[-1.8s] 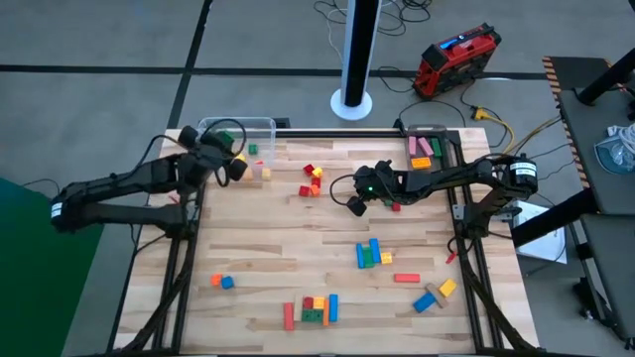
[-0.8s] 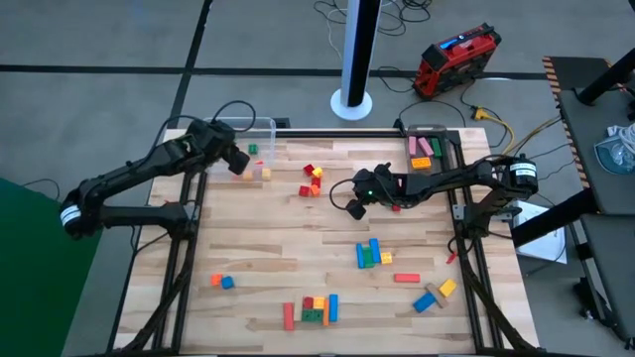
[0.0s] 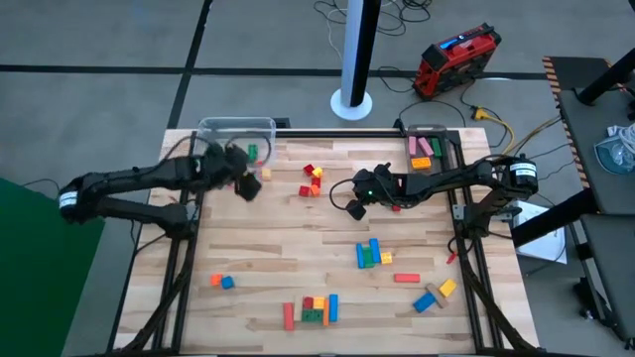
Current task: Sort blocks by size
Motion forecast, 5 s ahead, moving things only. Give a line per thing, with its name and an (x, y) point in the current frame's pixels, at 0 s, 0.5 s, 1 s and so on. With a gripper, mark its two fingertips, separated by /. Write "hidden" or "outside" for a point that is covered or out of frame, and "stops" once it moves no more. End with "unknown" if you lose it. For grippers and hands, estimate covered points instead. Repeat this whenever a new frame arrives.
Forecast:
left gripper: (240, 161)/(254, 174) (249, 204)/(264, 221) (257, 221)/(266, 238) (260, 227)/(266, 246) (259, 232)/(263, 252) (258, 229)/(262, 249) stops
right gripper: (387, 187)/(376, 200) (380, 194)/(368, 207) (363, 216)/(349, 230) (364, 230)/(348, 242) (364, 245)/(350, 253) (364, 249)/(350, 256) (364, 252)/(353, 261) (362, 249)/(358, 265) (358, 245)/(362, 265) (353, 236)/(357, 256) (350, 218)/(354, 238)

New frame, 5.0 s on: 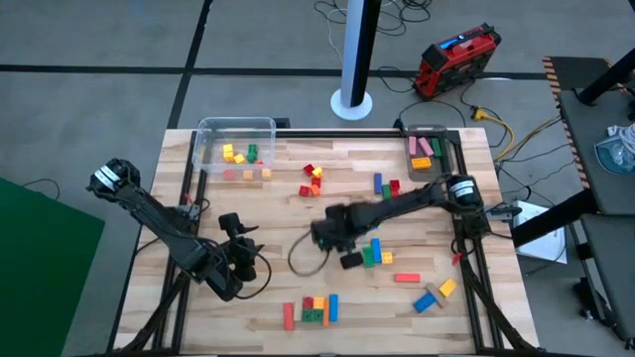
blue cube: hidden hidden hidden hidden (227, 283) hidden hidden hidden (220, 262) (235, 216) (238, 167)
left gripper: (260, 227)/(265, 245) (260, 223)/(266, 241) (260, 224)/(266, 242) (255, 234)/(262, 251) (227, 254)/(241, 264) (216, 271)/(234, 278) (220, 278)/(236, 284) (221, 279)/(234, 285) (217, 265)/(228, 270) (230, 212)/(240, 221) (233, 162)/(243, 171)
right gripper: (350, 218)/(354, 238) (397, 167)/(394, 184) (420, 138)/(412, 155) (405, 148)/(396, 168) (379, 178)/(373, 197) (376, 186)/(370, 205) (376, 186)/(370, 205) (376, 187)/(370, 206) (377, 190)/(371, 209) stops

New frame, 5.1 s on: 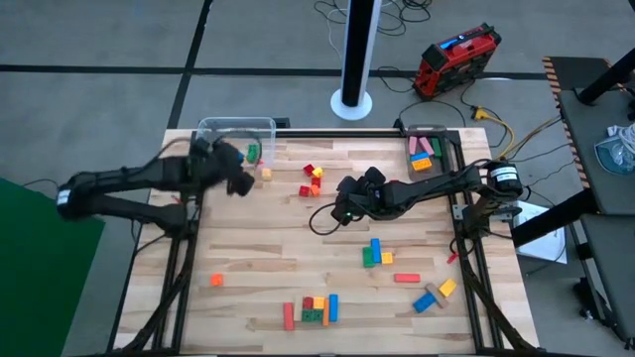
blue cube: (238, 158) hidden hidden hidden (249, 165) stops
orange cube: (216, 280) (216, 280) (216, 280) (216, 280) (216, 280) hidden hidden (216, 284) (216, 284) hidden (245, 225)
left gripper: (233, 153)/(243, 162) (222, 142)/(233, 149) (224, 143)/(239, 153) (232, 151)/(248, 164) (236, 203)/(247, 221) (213, 250)/(228, 263) (207, 270)/(225, 278) (208, 278)/(225, 284) (209, 277)/(224, 283) (211, 273)/(223, 279) (231, 237)/(241, 247)

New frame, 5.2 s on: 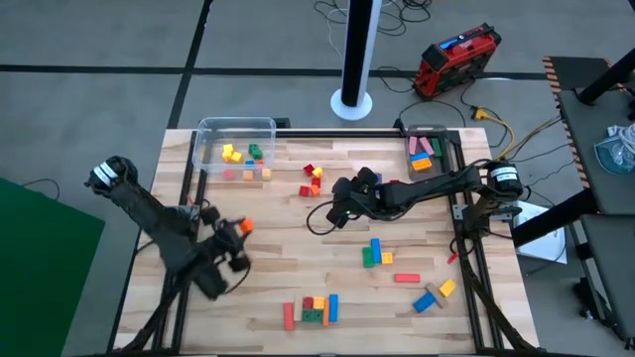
orange cube: (245, 225) (230, 162) hidden hidden (241, 149) stops
left gripper: (241, 219)/(250, 231) (225, 158)/(236, 166) (224, 142)/(235, 149) (226, 141)/(241, 151) (228, 141)/(246, 153) (258, 168)/(270, 182) (267, 180)/(275, 197) (273, 179)/(279, 196) stops
right gripper: (369, 192)/(363, 211) (369, 192)/(363, 211) (369, 193)/(363, 212) (370, 194)/(364, 213) (370, 194)/(364, 213) (372, 195)/(366, 214) (374, 225)/(371, 247) (380, 238)/(381, 262) (377, 237)/(378, 262) (373, 240)/(374, 265) (371, 242)/(373, 269)

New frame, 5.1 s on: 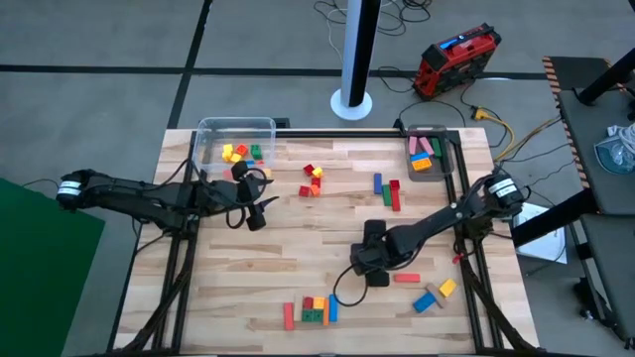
left gripper: (274, 179)/(280, 196) (274, 179)/(280, 196) (274, 179)/(280, 196) (274, 179)/(280, 196) (274, 179)/(280, 196) (274, 178)/(280, 195) (274, 178)/(280, 195) (274, 184)/(279, 200) (273, 197)/(278, 212) (272, 239)/(274, 256) (286, 276)/(287, 293)
right gripper: (371, 243)/(373, 270) (367, 246)/(370, 269) (367, 248)/(369, 267) (367, 248)/(369, 267) (354, 211)/(351, 230) (381, 160)/(371, 175) (418, 146)/(404, 157) (425, 152)/(409, 163) (387, 169)/(370, 186) (368, 192)/(349, 216) (365, 211)/(350, 233)

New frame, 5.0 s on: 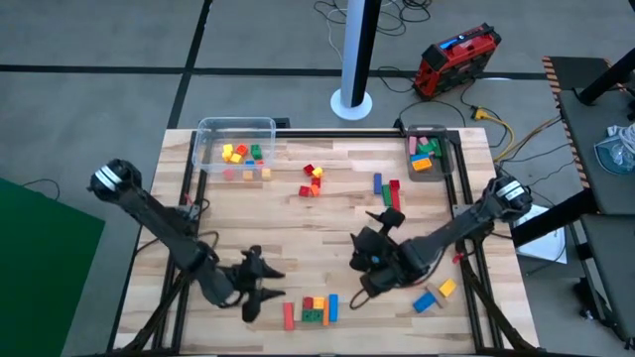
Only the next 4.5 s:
long red block: (289, 316) (289, 316) (289, 316) (290, 312) (291, 309) (289, 306) (285, 303) stops
left gripper: (286, 276)/(287, 293) (285, 304)/(284, 317) (287, 311)/(285, 322) (288, 307)/(287, 317) (287, 306)/(286, 315) (285, 304)/(285, 313) (282, 299)/(283, 309) (279, 295)/(282, 304) (281, 295)/(289, 307) (283, 296)/(294, 309)
right gripper: (365, 211)/(350, 233) (363, 229)/(358, 239) (364, 235)/(362, 239) stops

